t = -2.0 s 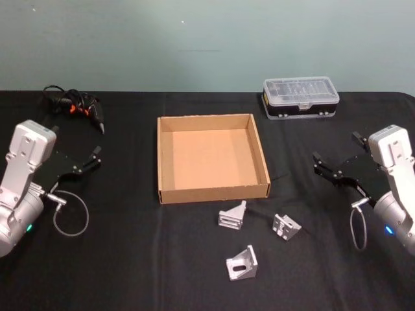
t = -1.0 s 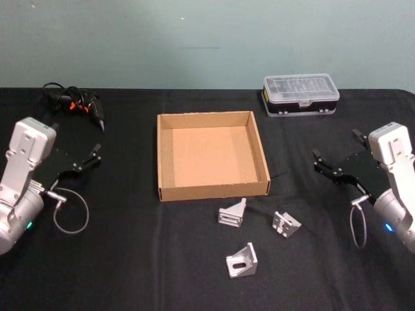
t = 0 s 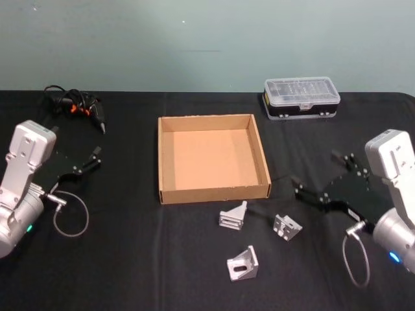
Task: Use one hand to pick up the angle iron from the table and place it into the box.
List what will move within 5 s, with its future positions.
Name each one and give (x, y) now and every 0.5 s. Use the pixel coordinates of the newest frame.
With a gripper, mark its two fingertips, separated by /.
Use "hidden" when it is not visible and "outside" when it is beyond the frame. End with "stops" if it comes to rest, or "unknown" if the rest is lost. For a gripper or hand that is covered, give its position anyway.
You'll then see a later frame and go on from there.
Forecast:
silver angle bracket: (286, 225) (286, 225) (286, 225) (286, 225) (286, 224) (287, 223) (283, 206) (272, 164) (247, 139) (232, 136) (229, 140)
robot's right gripper: (295, 182)/(332, 157) (282, 228)/(317, 203) (271, 231)/(304, 207) (266, 231)/(299, 208) (268, 229)/(297, 209) (276, 224)/(290, 214) (282, 221)/(286, 218) (274, 170)/(278, 167) (240, 131)/(243, 129) (220, 132)/(223, 130) (220, 137)/(223, 135)

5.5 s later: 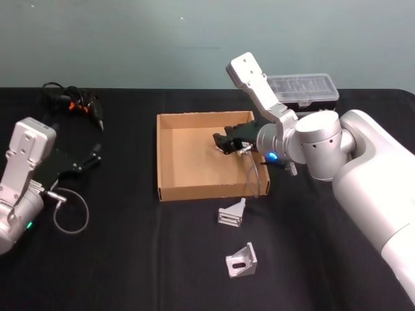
robot's right gripper: (217, 139)/(226, 132) (215, 141)/(238, 123) (224, 168)/(254, 142) (231, 220)/(261, 192) (225, 229)/(255, 203) (223, 223)/(253, 197) (219, 225)/(248, 199) (218, 226)/(247, 201) (217, 224)/(247, 200) (215, 222)/(245, 199) (218, 220)/(242, 201)

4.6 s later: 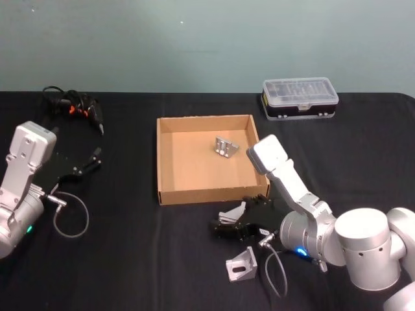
silver angle bracket: (232, 215) (233, 215) (233, 214) (222, 181) (209, 150) (200, 147) (200, 147) (200, 151) (199, 155) stops
robot's right gripper: (215, 222)/(245, 199) (219, 219)/(241, 202) (219, 219)/(240, 202) (208, 188)/(230, 170) (193, 154)/(215, 139) (188, 153)/(208, 140) (187, 152)/(209, 138) (184, 154)/(212, 136) (184, 150)/(213, 130) (198, 166)/(227, 141) (232, 226)/(257, 193)

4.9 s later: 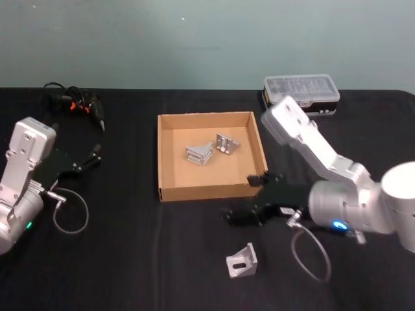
silver angle bracket: (243, 263) (243, 263) (243, 263) (243, 263) (243, 264) (243, 266) (246, 266) (245, 246) (241, 198) (231, 173) (221, 148)
robot's right gripper: (225, 214)/(251, 183) (241, 259)/(262, 224) (237, 262)/(261, 231) (235, 267)/(260, 237) (235, 267)/(260, 238) (241, 261)/(255, 243) (248, 254)/(251, 250) (248, 240)/(250, 236) (249, 179)/(252, 176) (241, 143)/(244, 140) (225, 139)/(228, 137)

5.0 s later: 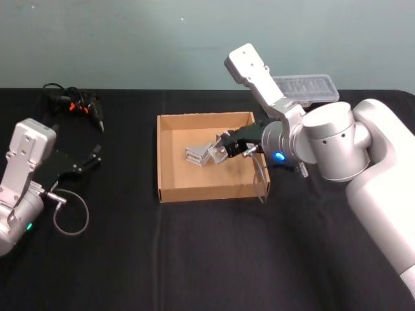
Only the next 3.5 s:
silver angle bracket: (221, 148) (219, 152) (220, 161) stops
robot's right gripper: (225, 139)/(228, 137) (222, 141)/(226, 139) (215, 146)/(231, 135) (209, 151)/(238, 131) (214, 145)/(244, 124) (236, 130)/(273, 111) (243, 126)/(282, 108) (242, 127)/(281, 108)

